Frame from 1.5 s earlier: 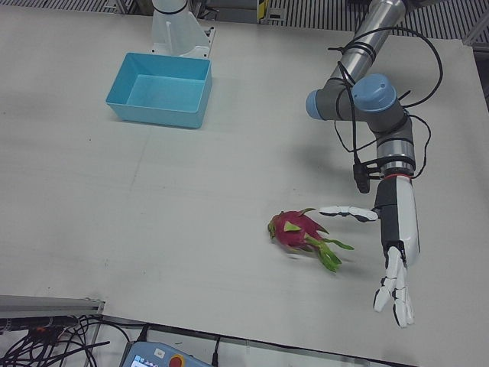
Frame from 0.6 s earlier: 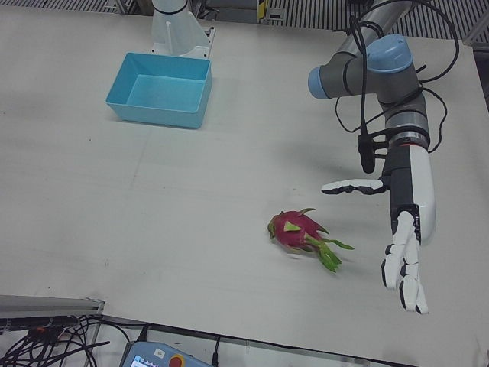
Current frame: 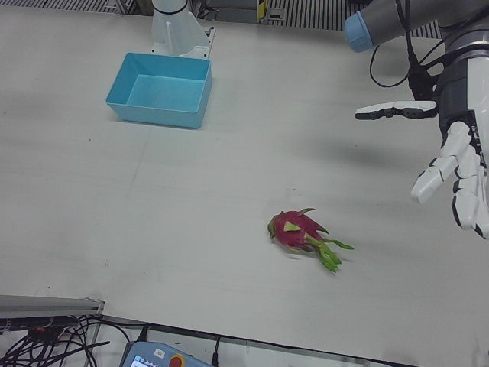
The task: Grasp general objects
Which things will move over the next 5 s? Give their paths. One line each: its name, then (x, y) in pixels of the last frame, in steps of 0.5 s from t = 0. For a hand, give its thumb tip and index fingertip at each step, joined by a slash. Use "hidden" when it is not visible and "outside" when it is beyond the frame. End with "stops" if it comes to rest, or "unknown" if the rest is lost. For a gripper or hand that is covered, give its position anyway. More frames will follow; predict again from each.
white five-fingered robot hand: (355, 114)/(416, 200) (341, 126)/(374, 205) (326, 137)/(332, 210) (305, 151)/(283, 217) (282, 168)/(243, 228) (283, 181)/(248, 239) (285, 194)/(254, 250) (287, 201)/(259, 257) (290, 205)/(263, 260) (292, 207)/(276, 261) (292, 207)/(285, 259)

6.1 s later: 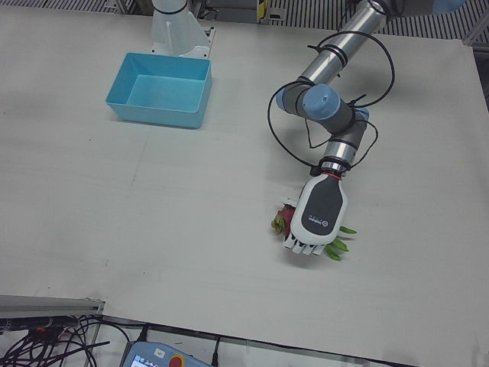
pink dragon fruit with green leaves: (305, 229) (303, 230) (301, 230) (301, 231) (300, 231) (300, 230) (299, 229) (297, 229) (293, 231) (289, 233) (282, 230)
white five-fingered robot hand: (283, 201)/(287, 245) (290, 194)/(290, 244) (296, 191)/(293, 243) (299, 194)/(295, 244) (301, 197)/(297, 244) (302, 201)/(298, 250) (301, 204)/(298, 259) (300, 207)/(296, 264) (296, 208)/(291, 264) (292, 208)/(285, 264) (284, 206)/(279, 257)

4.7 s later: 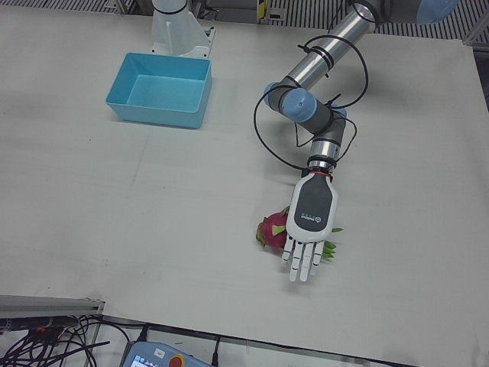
pink dragon fruit with green leaves: (288, 233) (279, 229) (278, 225) (283, 223) (278, 214) (265, 201) (252, 188) (227, 162) (200, 135) (177, 109) (174, 96)
white five-fingered robot hand: (290, 209)/(283, 264) (281, 205)/(277, 253) (278, 202)/(278, 247) (282, 198)/(287, 243) (276, 188)/(281, 235) (263, 174)/(265, 224) (251, 159)/(248, 213) (232, 136)/(219, 185) (212, 112)/(189, 155) (195, 90)/(162, 128) (193, 79)/(156, 115)

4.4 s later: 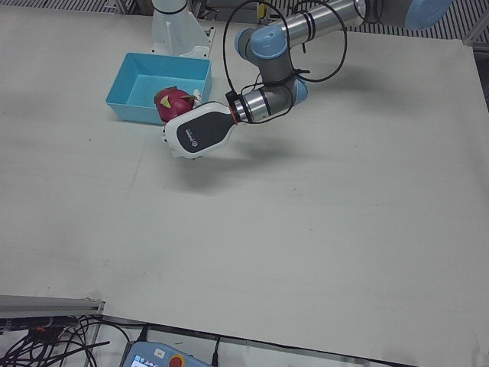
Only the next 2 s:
pink dragon fruit with green leaves: (178, 112) (174, 99) (174, 89) (176, 81) (179, 74)
white five-fingered robot hand: (196, 92)/(164, 130) (194, 81)/(157, 117) (194, 72)/(156, 106) (196, 66)/(158, 98) (198, 59)/(161, 89)

